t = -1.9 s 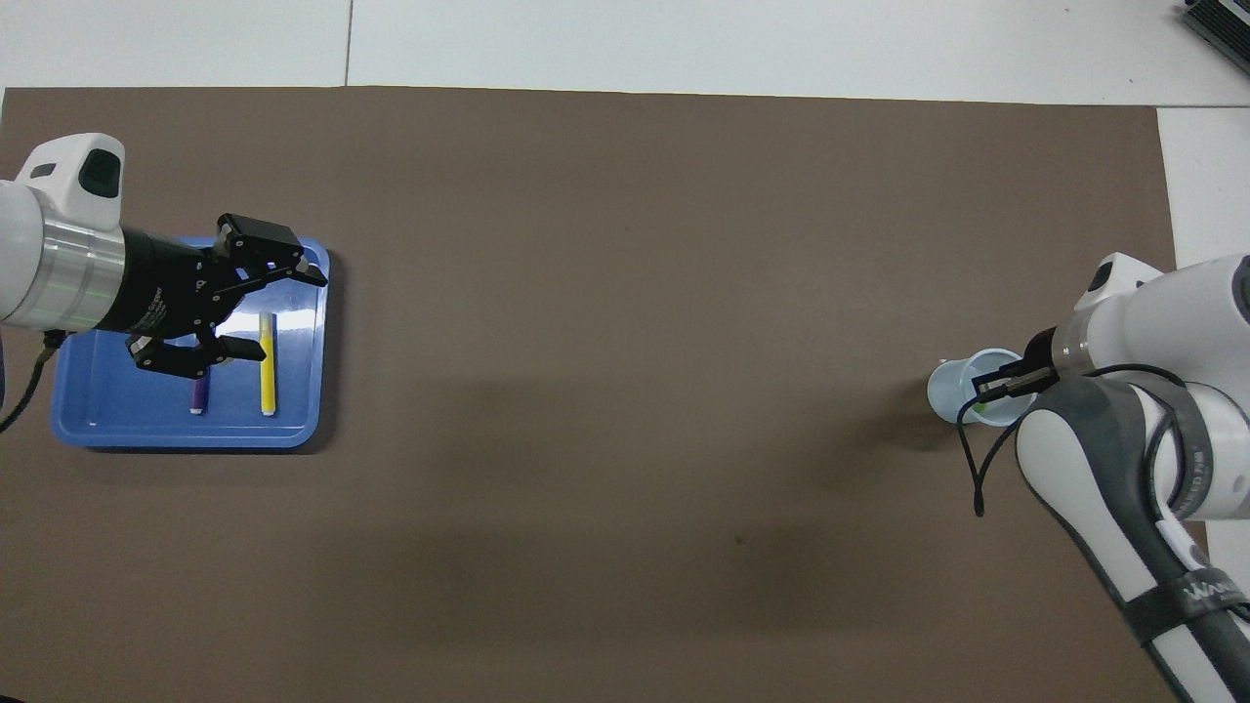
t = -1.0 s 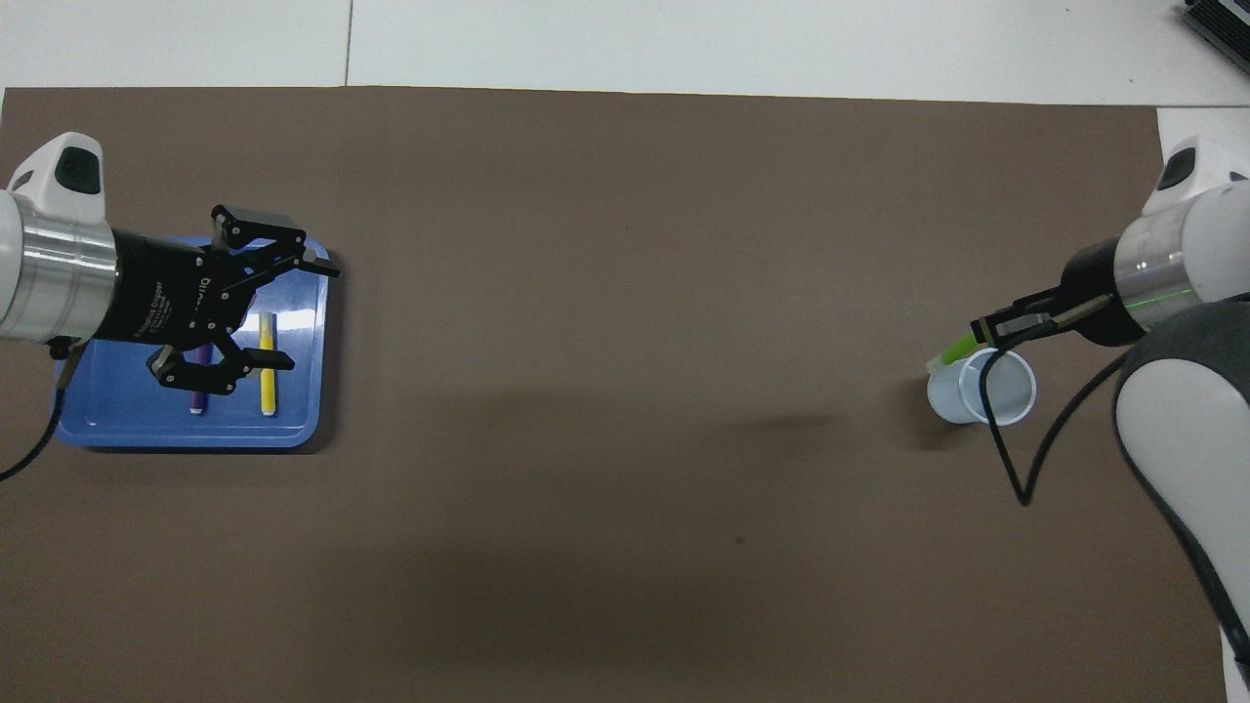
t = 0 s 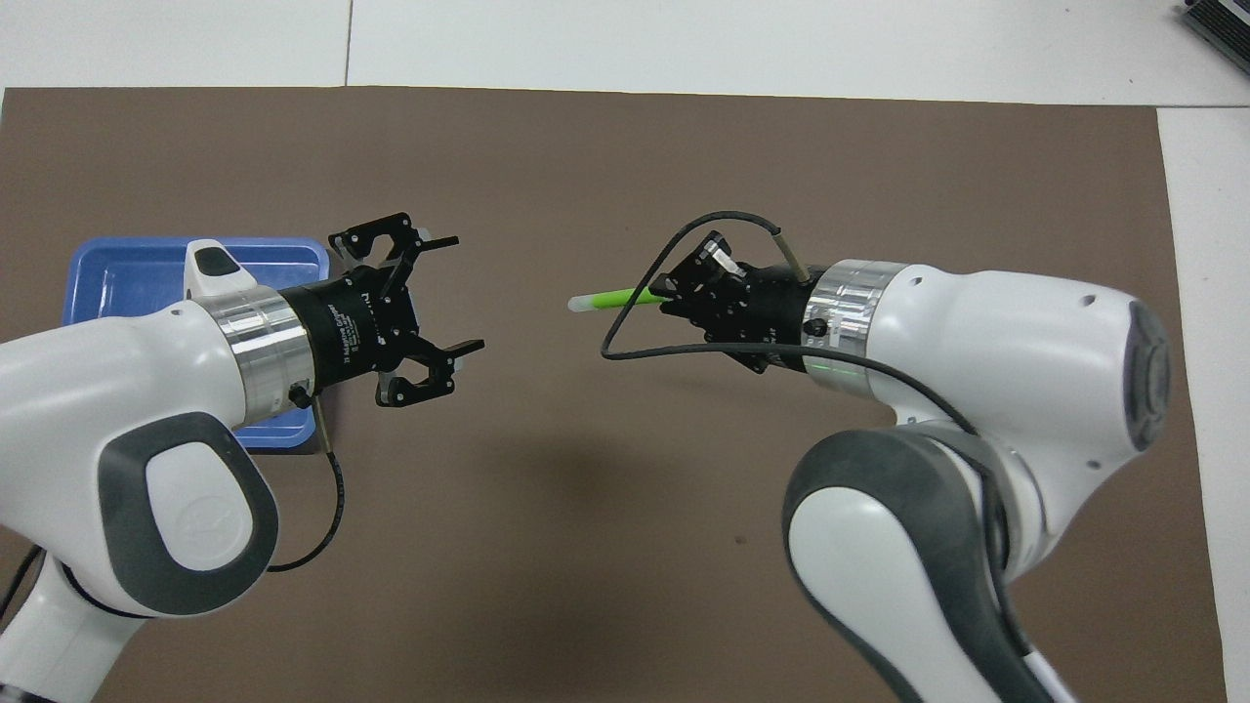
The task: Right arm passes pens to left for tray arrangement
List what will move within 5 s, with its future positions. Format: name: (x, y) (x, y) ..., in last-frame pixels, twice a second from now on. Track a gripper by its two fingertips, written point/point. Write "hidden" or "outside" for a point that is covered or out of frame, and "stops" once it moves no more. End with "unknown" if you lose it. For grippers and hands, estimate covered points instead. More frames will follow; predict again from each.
green pen: (629, 297) (603, 296) (583, 294) (592, 292) (598, 291) (597, 291) (596, 291) (578, 295) (501, 317) (366, 366) (237, 401)
robot's left gripper: (450, 240)/(474, 334) (509, 257)/(545, 346) (542, 262)/(578, 345) (565, 249)/(602, 329) (592, 266)/(611, 309) (592, 264)/(612, 307) (596, 273)/(603, 289) (595, 274)/(602, 290) (527, 295)/(526, 311) (399, 360)/(390, 371) (217, 410)/(203, 414)
robot's right gripper: (663, 301)/(654, 286) (615, 304)/(607, 288) (619, 301)/(611, 286) (622, 298)/(615, 283) (624, 297)/(617, 282) (624, 297)/(617, 281) (625, 296)/(618, 280) (633, 308)/(613, 266) (692, 349)/(636, 290) (809, 372)/(731, 351) (965, 368)/(877, 372)

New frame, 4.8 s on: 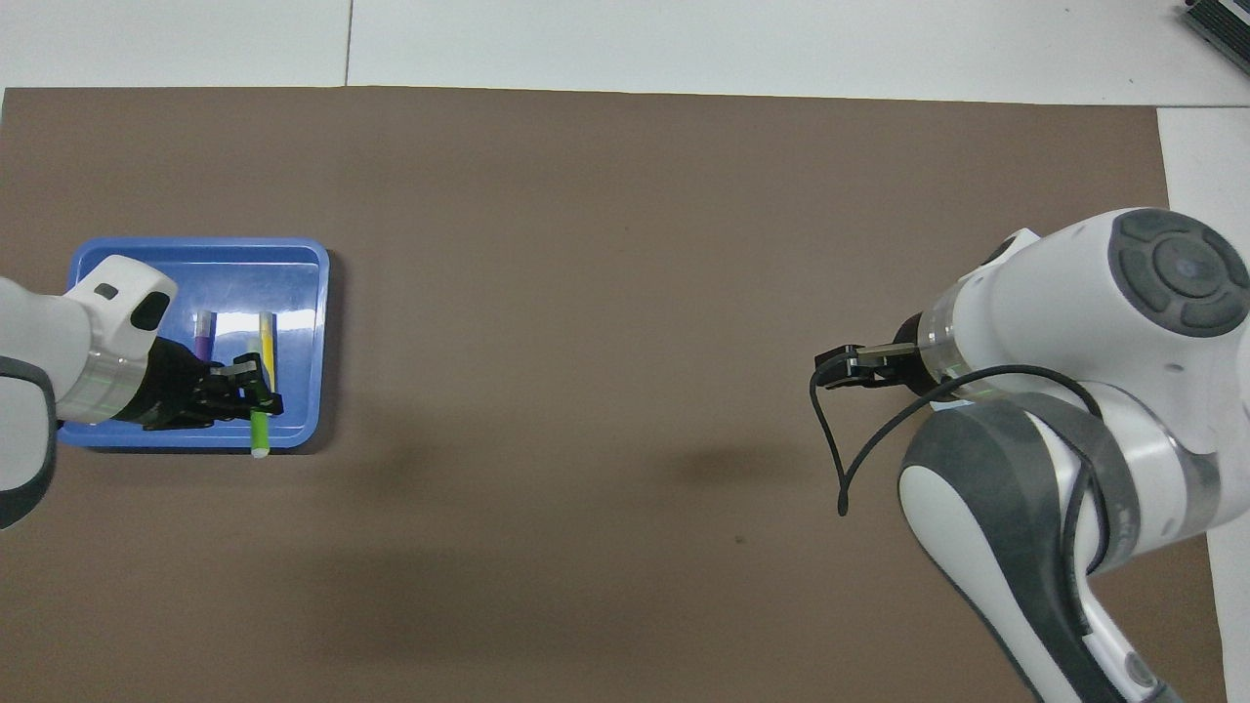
green pen: (260, 404) (193, 395) (127, 387) (135, 376) stops
robot's left gripper: (278, 402)/(265, 408) (141, 416)/(126, 418) (138, 395)/(124, 396) (146, 383)/(132, 383) (143, 381)/(130, 381) (148, 374)/(119, 374) (154, 370)/(104, 370) (124, 345)/(49, 345) (113, 315)/(27, 320) (142, 289)/(47, 300) (136, 319)/(30, 327)
robot's right gripper: (917, 376)/(831, 377) (1027, 342)/(932, 354) (1040, 336)/(948, 353) (1028, 348)/(935, 366) (1033, 354)/(940, 371) (1038, 355)/(945, 372) (1046, 356)/(951, 371) (1083, 360)/(981, 373) (1124, 359)/(1023, 365) stops

